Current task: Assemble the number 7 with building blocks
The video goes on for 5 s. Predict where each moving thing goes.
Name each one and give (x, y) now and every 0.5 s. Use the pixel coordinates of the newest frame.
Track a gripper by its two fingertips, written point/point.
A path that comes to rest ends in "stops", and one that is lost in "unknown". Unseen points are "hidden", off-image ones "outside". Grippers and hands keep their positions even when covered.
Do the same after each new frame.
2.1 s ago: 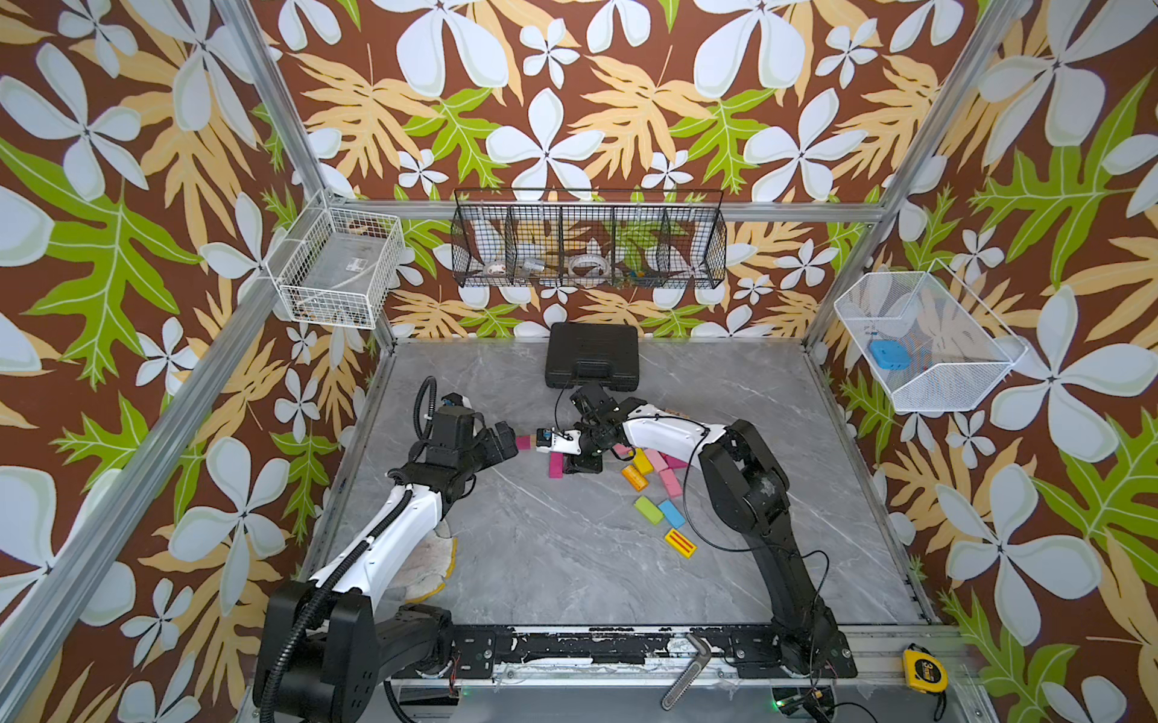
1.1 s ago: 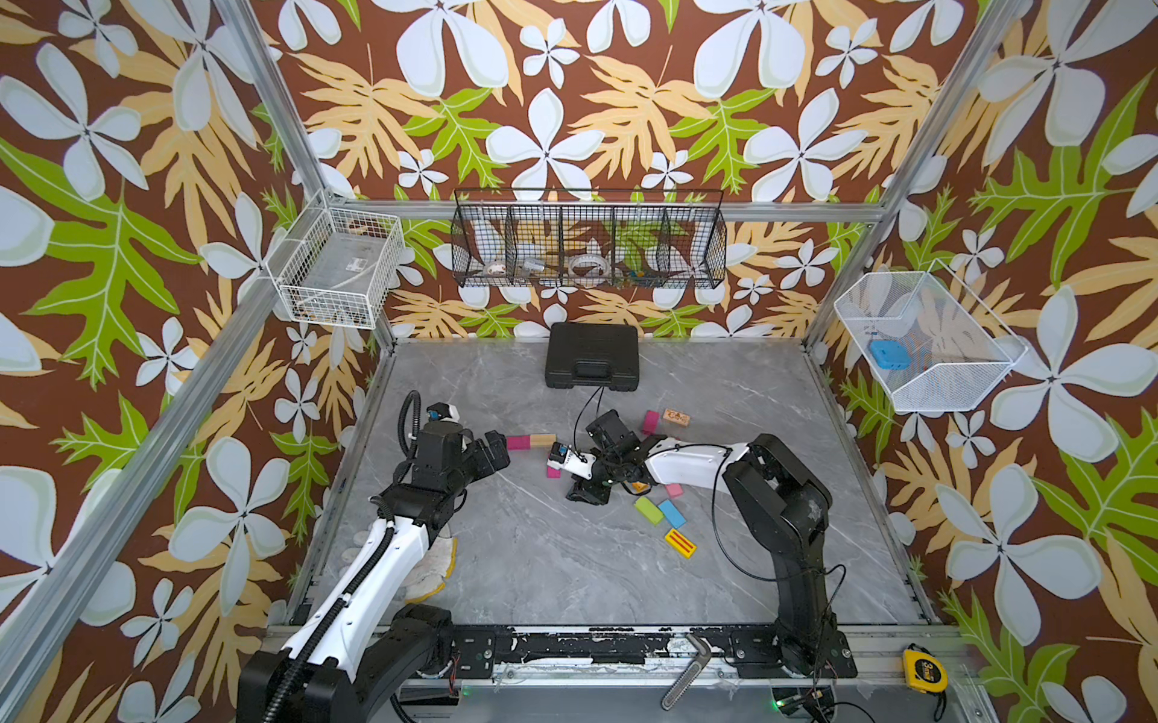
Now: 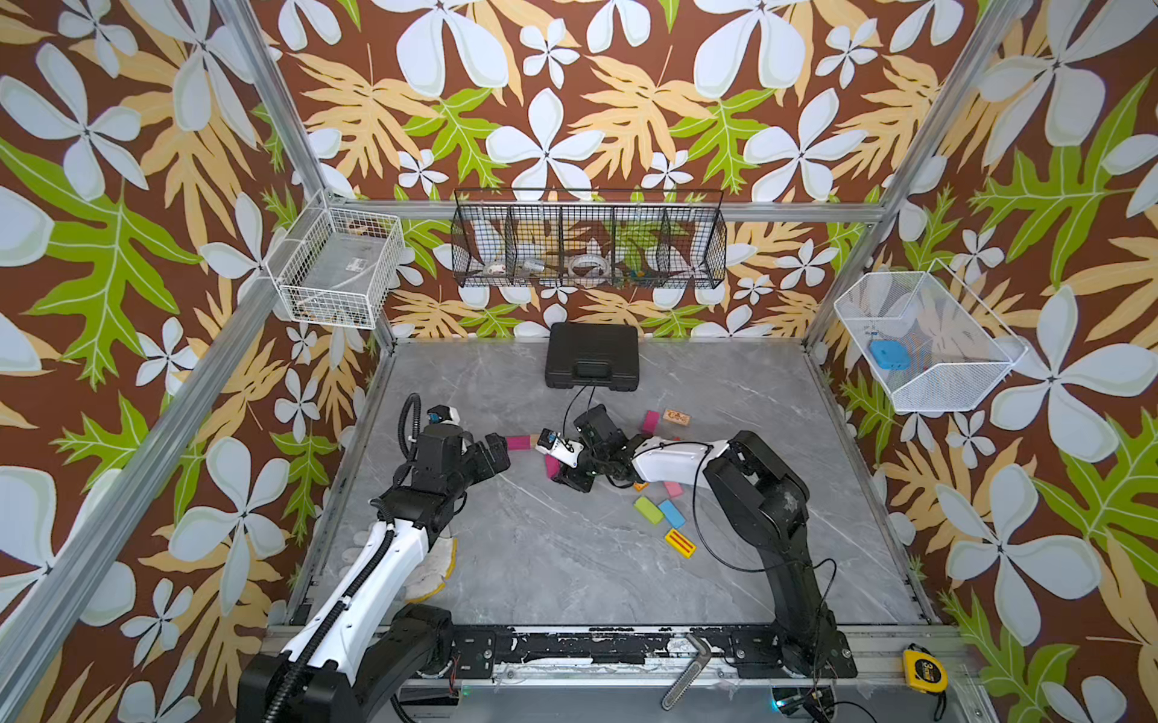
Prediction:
robot's left gripper: (463, 458)/(504, 442) (463, 458)/(504, 442) (463, 458)/(504, 442) (502, 469)/(509, 466) (525, 465)/(528, 464) (537, 464)/(538, 463) (539, 463)/(540, 463) (539, 463)/(540, 462) (537, 461)/(538, 461) stops

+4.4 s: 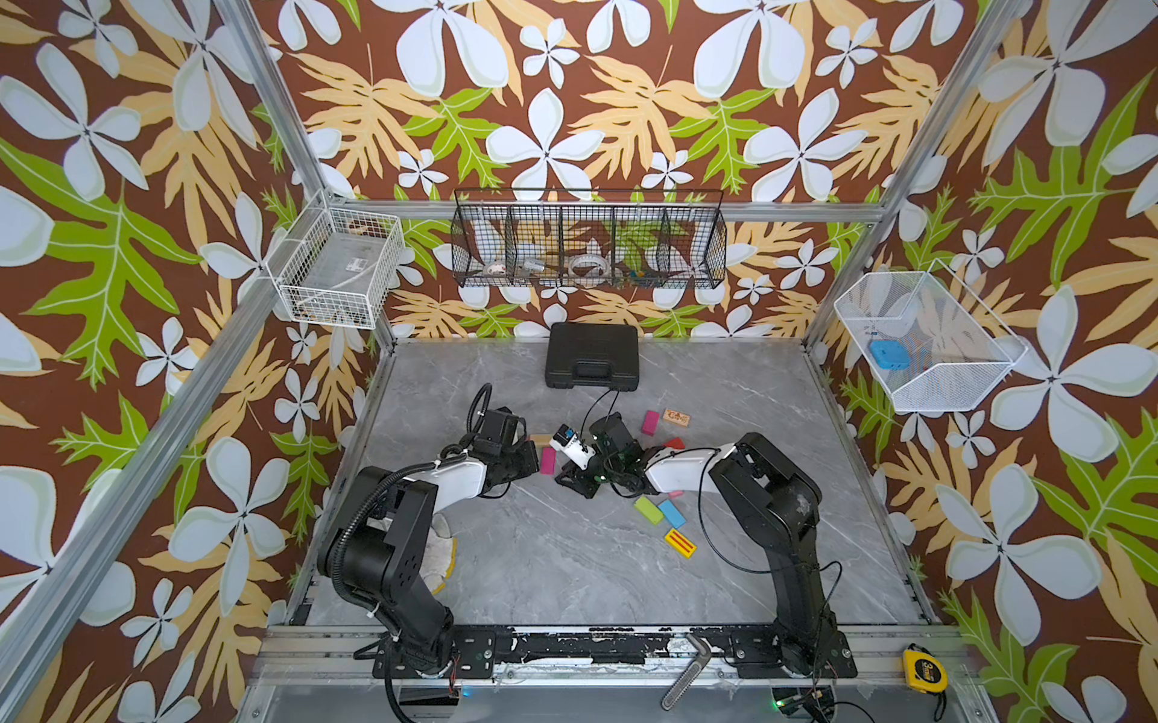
robot's left gripper: (532, 462)/(533, 461) (529, 459)/(530, 459) (529, 459)/(530, 459) (529, 460)/(530, 460) (527, 454)/(529, 453) (512, 458)/(544, 450) (512, 458)/(545, 449) (510, 455)/(544, 446) (501, 455)/(536, 445) (500, 462)/(535, 451) (498, 482)/(533, 470)
robot's right gripper: (557, 481)/(563, 471) (553, 477)/(561, 465) (555, 473)/(564, 461) (557, 471)/(566, 460) (576, 454)/(589, 441) (607, 443)/(631, 431) (606, 450)/(632, 438) (583, 471)/(602, 454) (562, 508)/(576, 479) (572, 525)/(584, 498) (560, 510)/(568, 490)

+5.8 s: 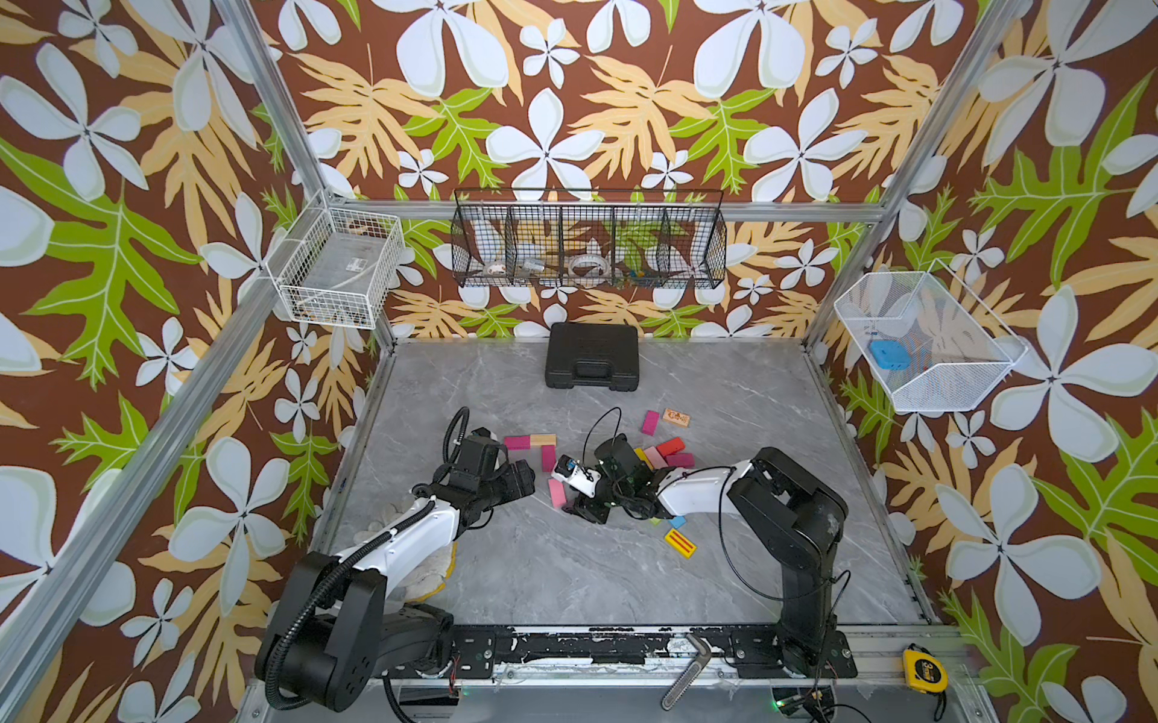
robot's left gripper: (498, 487)/(533, 475) (497, 486)/(532, 474) (496, 485)/(531, 473) (496, 485)/(531, 473) (496, 484)/(532, 472) (496, 484)/(532, 472) (497, 486)/(530, 475) (510, 487)/(527, 482) (522, 481)/(538, 477) stops

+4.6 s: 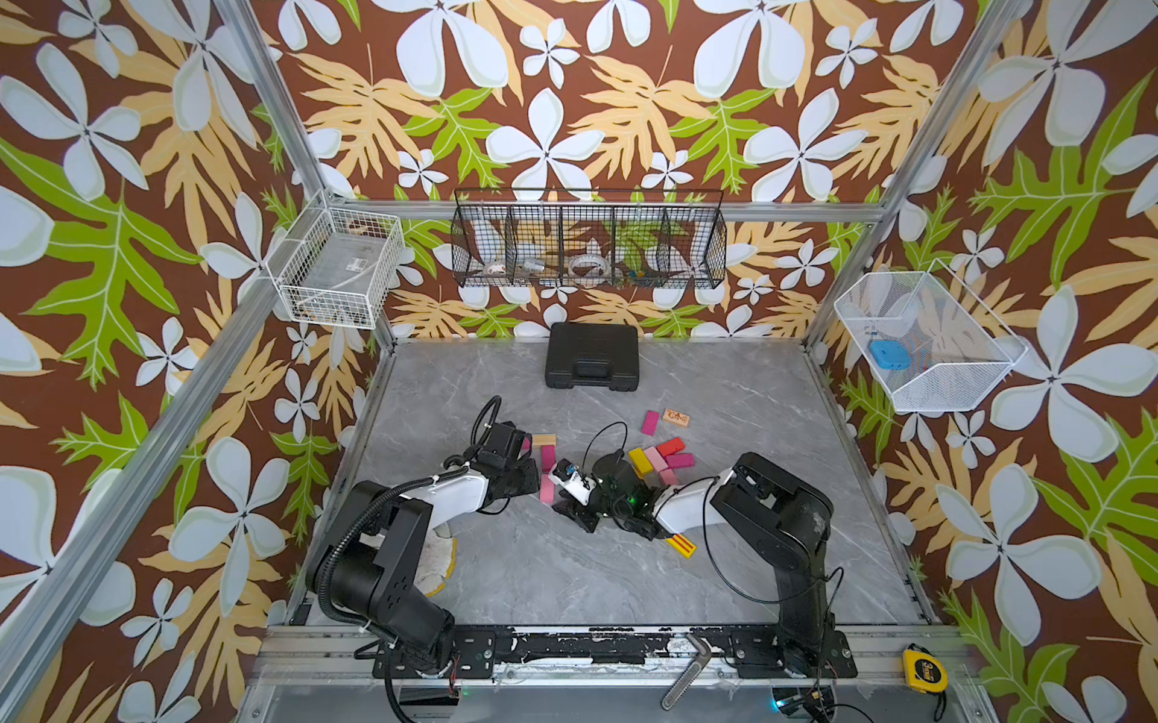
robot's right gripper: (555, 509)/(561, 497) (554, 505)/(560, 494) (555, 502)/(562, 491) (556, 501)/(563, 490) (557, 501)/(564, 490) (556, 501)/(564, 490) (549, 497)/(557, 486) (566, 495)/(575, 484) (594, 467)/(603, 457) (620, 468)/(632, 458) (633, 465)/(645, 458)

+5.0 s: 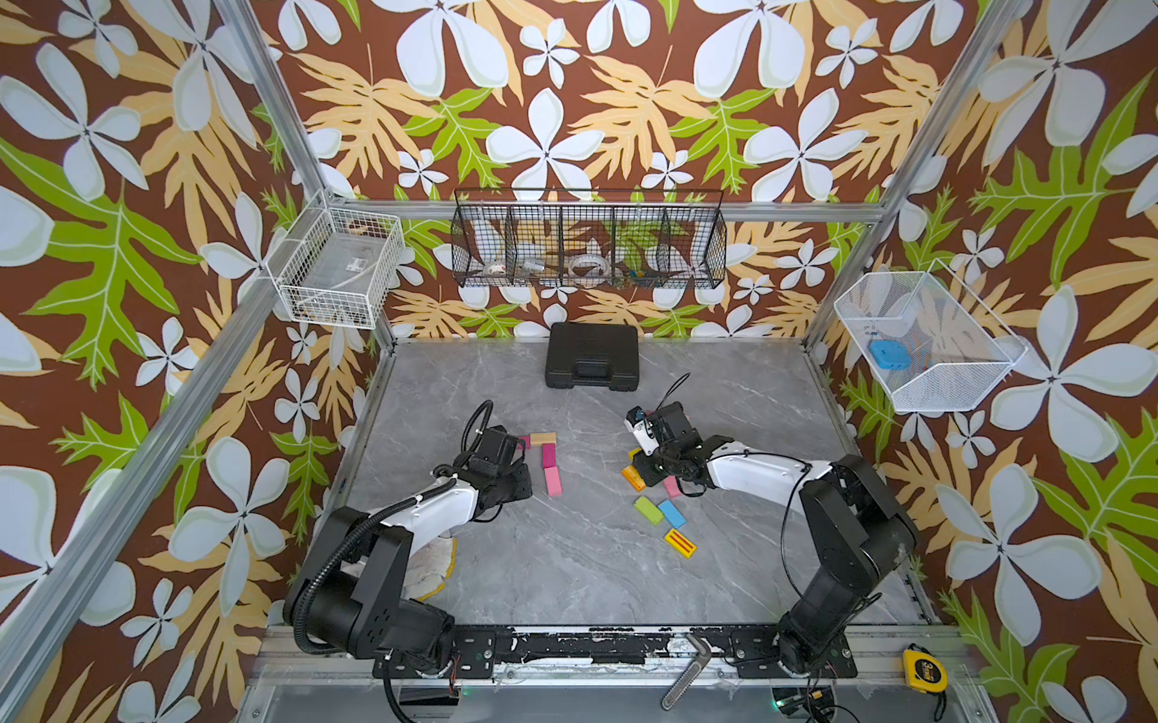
yellow block: (640, 463) (640, 463) hidden hidden hidden hidden hidden (566, 515) stops
robot's left gripper: (512, 485)/(528, 482) (513, 478)/(532, 474) (512, 477)/(532, 472) (509, 474)/(533, 469) (495, 475)/(532, 466) (484, 471)/(525, 457) stops
robot's right gripper: (634, 464)/(645, 457) (635, 460)/(645, 454) (630, 456)/(642, 450) (623, 451)/(633, 446) (598, 449)/(607, 443) (562, 498)/(572, 493) (554, 505)/(569, 500) (565, 480)/(578, 474) stops

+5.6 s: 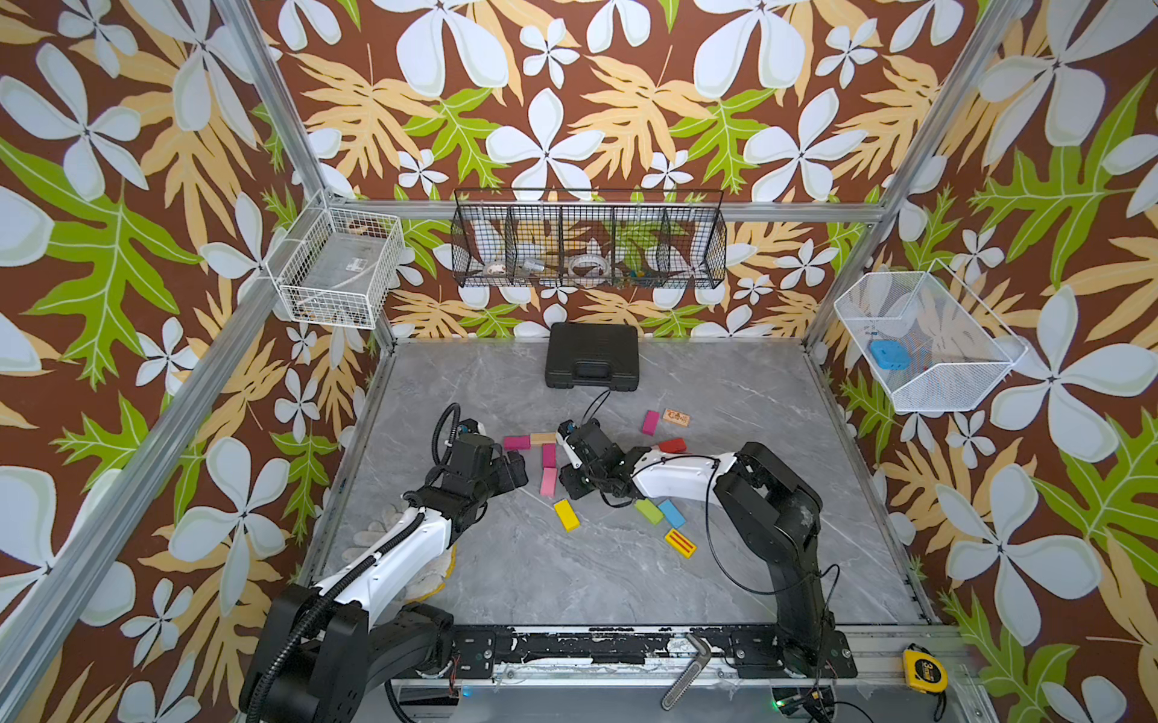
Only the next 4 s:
robot's right gripper: (561, 479)/(573, 473) (558, 473)/(570, 467) (578, 486)/(590, 479) (583, 511)/(593, 501) (573, 518)/(581, 507) (585, 536)/(590, 523) (564, 534)/(568, 523) (559, 530)/(565, 520) (553, 529)/(559, 519)

